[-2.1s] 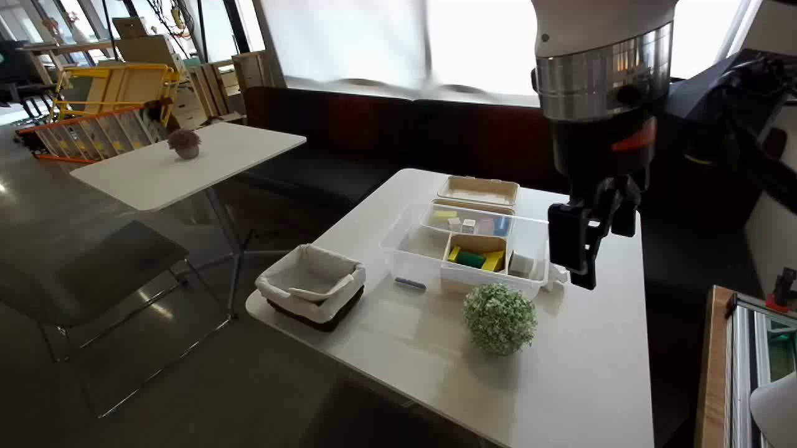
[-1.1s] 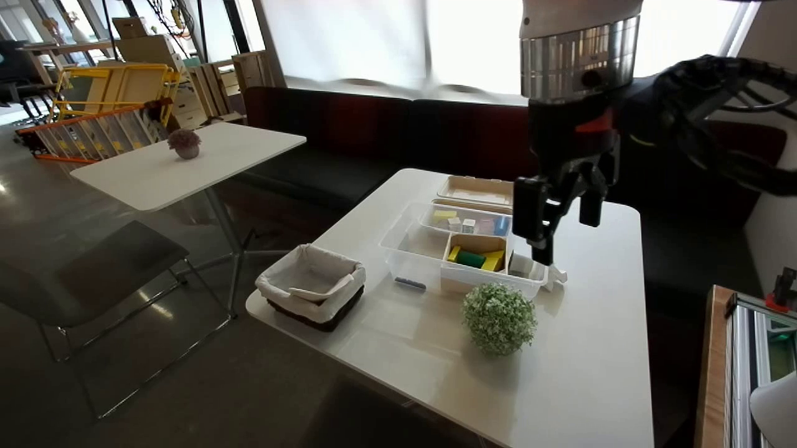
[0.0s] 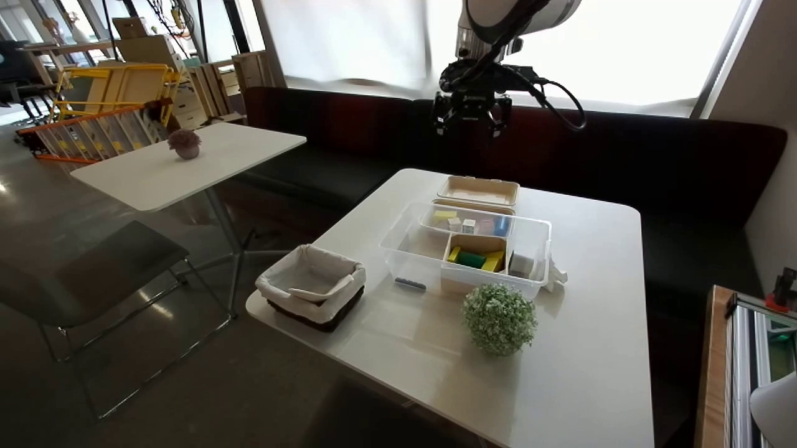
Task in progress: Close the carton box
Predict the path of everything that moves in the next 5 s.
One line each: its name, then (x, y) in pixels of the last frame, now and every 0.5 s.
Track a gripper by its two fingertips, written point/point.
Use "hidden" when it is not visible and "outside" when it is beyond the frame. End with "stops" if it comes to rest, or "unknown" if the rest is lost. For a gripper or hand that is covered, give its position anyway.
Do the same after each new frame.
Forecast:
gripper: (487, 146)/(446, 144) (494, 147)/(458, 143) (492, 146)/(456, 142) (490, 135)/(458, 128) (492, 139)/(464, 134) (493, 141)/(467, 135) (502, 146)/(476, 143) (498, 159)/(483, 156) (485, 170)/(485, 170) (484, 177)/(484, 177) (488, 181)/(488, 181)

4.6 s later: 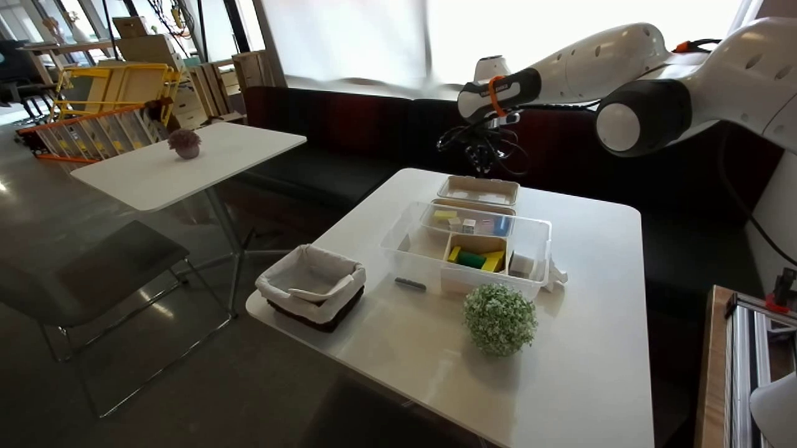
brown clamshell carton box: (473, 209) (475, 209) (477, 209) (478, 207) (478, 204) (481, 203) (486, 203) (486, 205) (490, 207) (493, 210) (495, 213)
gripper: (485, 178)/(484, 178) (489, 182)/(489, 182) (498, 180)/(497, 180) (498, 171)/(497, 171) (494, 164)/(494, 164) (499, 158)/(499, 158) (505, 159)/(504, 159) (510, 162)/(510, 162) (511, 173)/(511, 173) (512, 184)/(511, 184) (515, 198)/(514, 198)

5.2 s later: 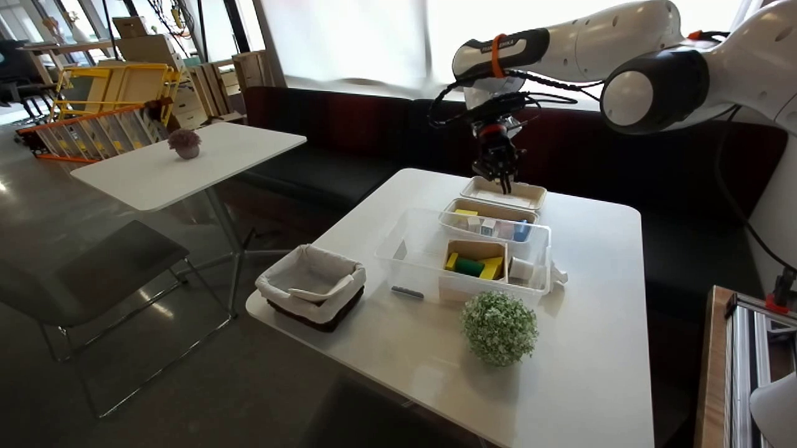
gripper: (511, 192)/(508, 193) (501, 161)/(479, 162) (493, 146)/(463, 141) (493, 145)/(464, 140) (502, 156)/(475, 150) (506, 168)/(482, 164) (502, 176)/(493, 175) (503, 180)/(502, 179) (509, 188)/(509, 188) (510, 191)/(510, 191) (506, 172)/(506, 172)

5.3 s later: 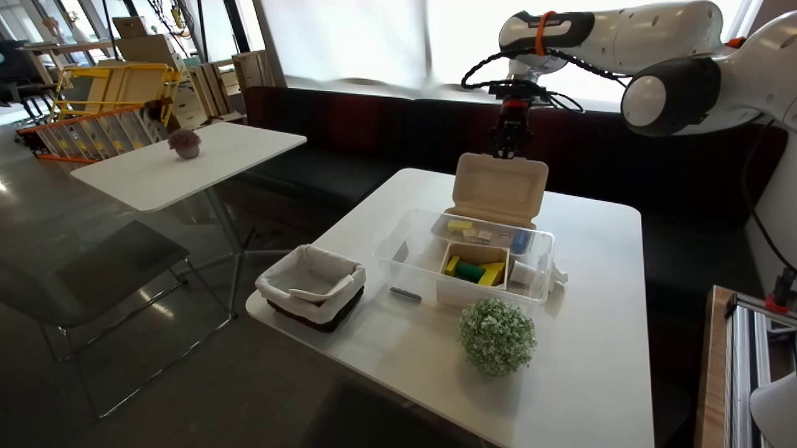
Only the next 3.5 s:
brown clamshell carton box: (493, 208) (495, 210) (495, 213) (494, 217) (491, 222) (486, 224) stops
gripper: (506, 166)/(505, 166) (512, 167)/(512, 167) (520, 180)/(520, 180) (515, 188)/(514, 188) (507, 199)/(507, 199) (491, 208)/(491, 208) (490, 200)/(485, 199) (503, 163)/(480, 159)

